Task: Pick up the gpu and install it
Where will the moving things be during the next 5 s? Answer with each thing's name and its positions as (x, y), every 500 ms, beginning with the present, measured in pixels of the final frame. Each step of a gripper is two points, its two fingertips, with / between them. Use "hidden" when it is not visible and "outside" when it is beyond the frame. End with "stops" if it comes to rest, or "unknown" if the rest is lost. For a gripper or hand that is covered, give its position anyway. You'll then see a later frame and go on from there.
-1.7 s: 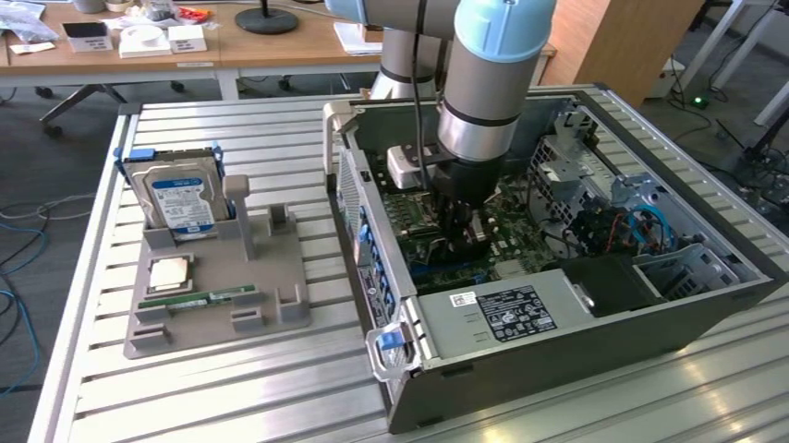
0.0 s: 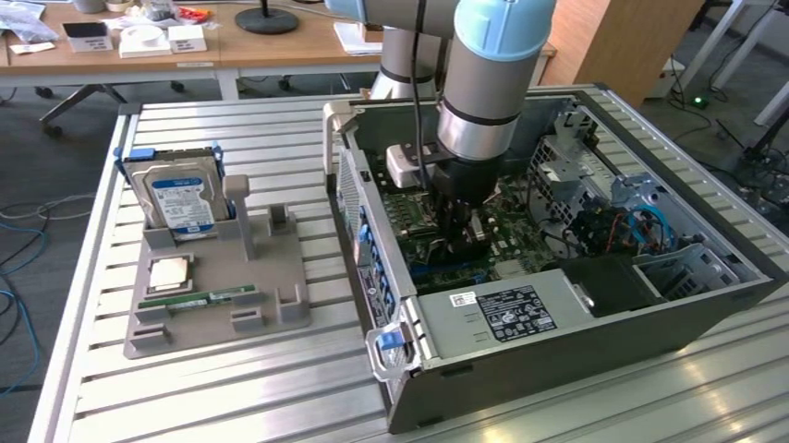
gripper: (443, 242)/(449, 255) (445, 235)/(451, 248) (447, 227)/(454, 240) (450, 217)/(457, 230) (453, 206)/(460, 220) (455, 198)/(463, 212) (456, 194)/(464, 208) stops

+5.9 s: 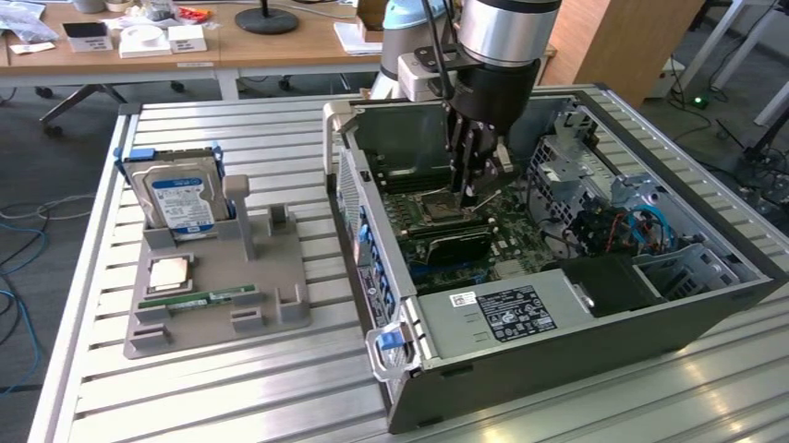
gripper: (458, 192)/(465, 204) (460, 197)/(462, 199) (461, 198)/(461, 198) (461, 198)/(461, 198) (461, 197)/(461, 197) (459, 195)/(459, 195) (459, 195)/(459, 195) (457, 200)/(457, 200) (456, 205)/(456, 205) stops

